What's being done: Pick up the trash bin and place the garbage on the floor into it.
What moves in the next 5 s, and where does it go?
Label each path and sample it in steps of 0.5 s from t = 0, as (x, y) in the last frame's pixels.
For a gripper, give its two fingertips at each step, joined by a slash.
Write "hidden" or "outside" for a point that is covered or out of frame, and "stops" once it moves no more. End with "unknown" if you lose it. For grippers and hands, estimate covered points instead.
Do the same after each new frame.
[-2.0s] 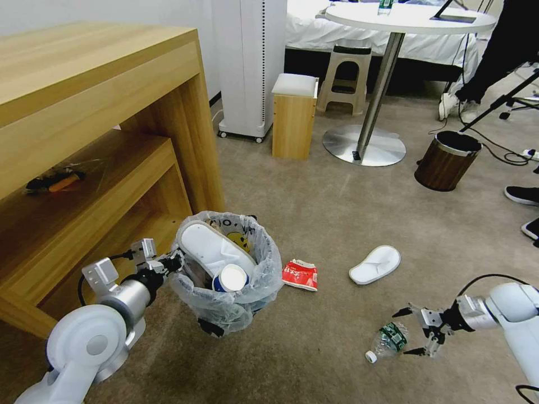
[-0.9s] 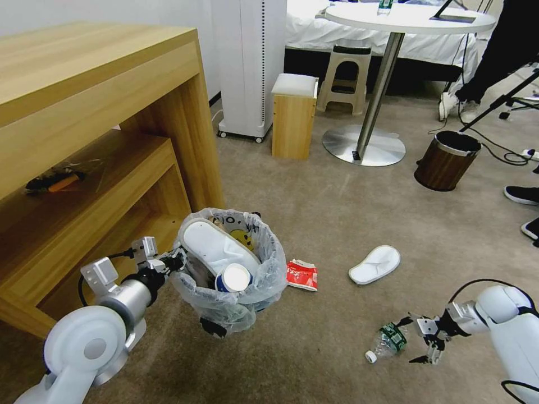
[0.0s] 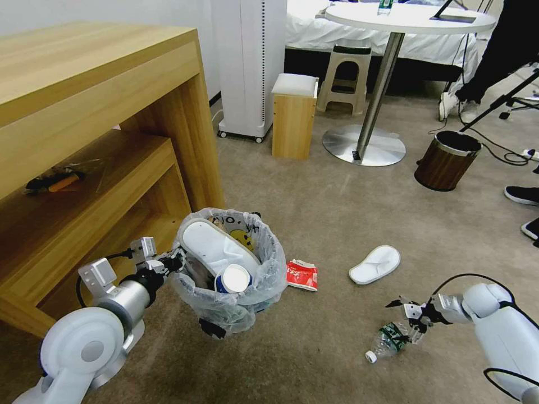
plastic bottle with green label: (388, 341) (386, 343) (385, 345) (384, 346) (384, 346) (384, 348) (386, 350) (389, 352) (390, 343) (371, 295) (353, 247)
robot's right gripper: (388, 307)/(394, 339) (380, 313)/(387, 345) (379, 322)/(388, 355) (379, 324)/(389, 357) (377, 331)/(387, 361) (377, 338)/(387, 365) (378, 343)/(386, 364) (380, 348)/(383, 355) (384, 348)/(384, 349) (383, 339)/(383, 339) (351, 261)/(351, 261)

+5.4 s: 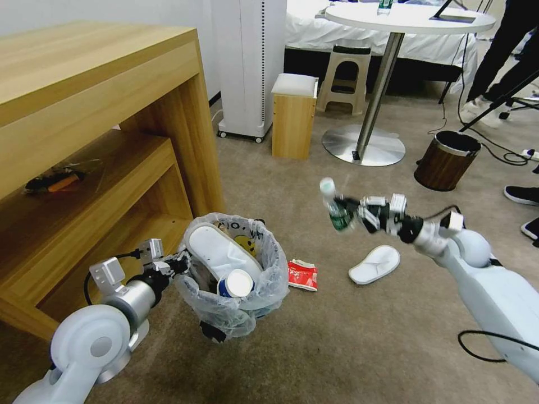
trash bin with plastic liner: (232, 274) (240, 276) (241, 274) (241, 271) (242, 270) (239, 270) (227, 266) (218, 264) stops
plastic bottle with green label: (338, 208) (306, 167) (280, 183) (254, 200) (242, 230) (238, 262) (227, 258) (218, 255) stops
robot's left gripper: (194, 248)/(195, 247) (203, 248)/(204, 248) (204, 247)/(205, 246) (205, 244)/(206, 244) (204, 244)/(205, 244) (203, 244)/(204, 243) (189, 241)/(190, 240) (177, 239)/(178, 239) stops
robot's right gripper: (335, 194)/(335, 195) (302, 153)/(302, 153) (261, 159)/(261, 159) (243, 190)/(243, 190) (244, 187)/(243, 202) (253, 171)/(249, 206) (303, 135)/(282, 158) (365, 138)/(336, 151) (382, 152)/(353, 164) (382, 159)/(354, 172) (380, 162)/(352, 175)

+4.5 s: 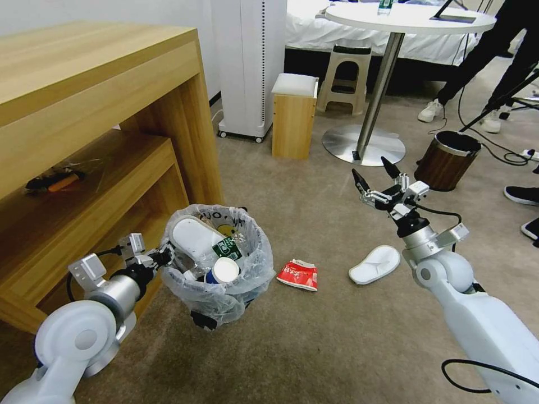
trash bin with plastic liner: (217, 264) (219, 265) (220, 265) (217, 268) (210, 273) (209, 272) (211, 271) (212, 271) stops
plastic bottle with green label: (217, 255) (219, 255) (220, 256) (218, 260) (212, 267) (211, 267) (212, 266) stops
flattened red paper cup: (298, 275) (299, 286) (300, 297) (301, 309) (302, 321) stops
white slipper: (376, 265) (379, 275) (381, 285) (385, 296) (389, 307) (391, 311) stops
robot's left gripper: (177, 240)/(178, 240) (179, 240)/(180, 240) (180, 241)/(181, 240) (183, 243)/(184, 242) (170, 251)/(171, 251) (168, 250)/(169, 250) (172, 248)/(173, 247) stops
robot's right gripper: (382, 159)/(354, 172) (380, 162)/(352, 175) (377, 162)/(350, 175) (374, 161)/(346, 174) (374, 161)/(346, 174) (357, 187)/(331, 204) (335, 247)/(320, 275) (333, 277)/(326, 310) (332, 288)/(327, 320) (331, 300)/(326, 331) (323, 305)/(321, 335)

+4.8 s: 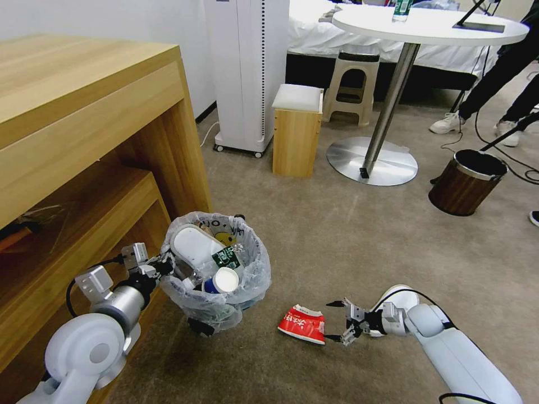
trash bin with plastic liner: (216, 271) (215, 271) (214, 270) (212, 268) (213, 268) (212, 268) (214, 268) (218, 269) (235, 279) (247, 281) (251, 278)
plastic bottle with green label: (216, 266) (216, 266) (215, 265) (213, 264) (214, 263) (213, 263) (215, 263) (219, 266) (236, 275) (248, 277) (250, 274)
flattened red paper cup: (303, 325) (303, 325) (303, 325) (304, 325) (305, 329) (307, 332) (312, 321) (312, 277) (300, 201) (284, 180) (276, 204)
robot's left gripper: (176, 247)/(177, 247) (175, 247)/(176, 247) (175, 247)/(175, 246) (172, 245)/(173, 245) (174, 245)/(175, 244) (173, 244)/(174, 244) (174, 244)/(175, 244) (179, 246)/(180, 246) (196, 253)/(197, 252) (209, 253)/(210, 253) (218, 248)/(219, 248)
robot's right gripper: (329, 306)/(326, 337) (318, 301)/(315, 331) (312, 306)/(309, 334) (304, 307)/(300, 332) (310, 318)/(309, 334) (313, 323)/(313, 325) (319, 313)/(319, 314) (320, 269)/(320, 269) (310, 196)/(310, 197) (295, 177)/(295, 177) (276, 208)/(276, 208)

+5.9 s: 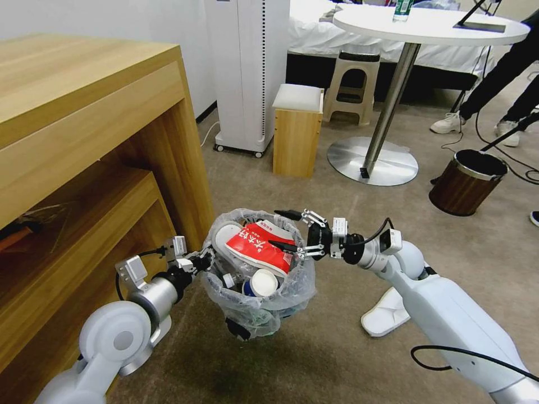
trash bin with plastic liner: (259, 272) (255, 272) (250, 271) (247, 271) (247, 271) (247, 272) (247, 272) (242, 269) (230, 259) (221, 253) (220, 253)
plastic bottle with green label: (255, 269) (251, 269) (246, 268) (243, 268) (243, 268) (243, 268) (243, 268) (238, 265) (226, 256) (219, 249) (219, 250)
flattened red paper cup: (262, 247) (257, 247) (252, 247) (249, 247) (249, 247) (250, 247) (250, 247) (245, 244) (232, 235) (223, 228) (222, 228)
white slipper: (391, 311) (391, 311) (391, 311) (390, 310) (388, 309) (364, 297) (326, 285) (318, 283) (318, 283) (317, 284) (319, 293)
robot's left gripper: (220, 244)/(221, 243) (213, 246)/(214, 246) (208, 245)/(209, 244) (207, 244)/(208, 244) (207, 244)/(208, 244) (208, 245)/(208, 245) (207, 245)/(208, 245) (204, 243)/(205, 243) (188, 233)/(189, 233) (178, 229)/(179, 228) (179, 230)/(180, 230)
robot's right gripper: (278, 214)/(272, 243) (312, 165)/(295, 198) (379, 147)/(349, 160) (393, 156)/(363, 168) (392, 156)/(362, 168) (389, 157)/(359, 169) (390, 159)/(360, 170) (391, 167)/(360, 176) (387, 180)/(357, 190) (404, 205)/(372, 213) (400, 205)/(368, 214)

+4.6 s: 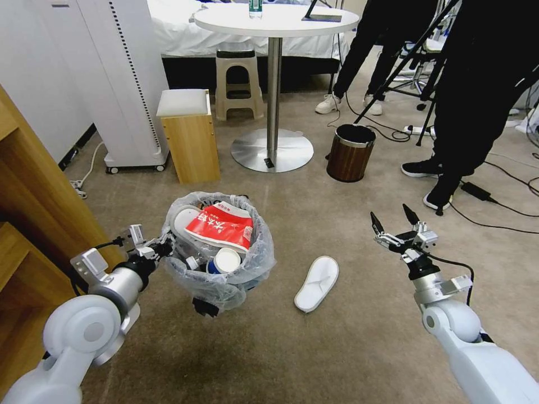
white slipper: (317, 284) (319, 295) (320, 305) (323, 314) stops
robot's right gripper: (404, 206)/(372, 214) (399, 205)/(367, 213) (397, 206)/(365, 215) (389, 221)/(358, 229) (368, 262)/(339, 263) (356, 290)/(328, 287) (348, 302)/(321, 296) (342, 300)/(316, 295) (339, 305)/(314, 299) (336, 303)/(315, 298) (331, 301)/(325, 299)

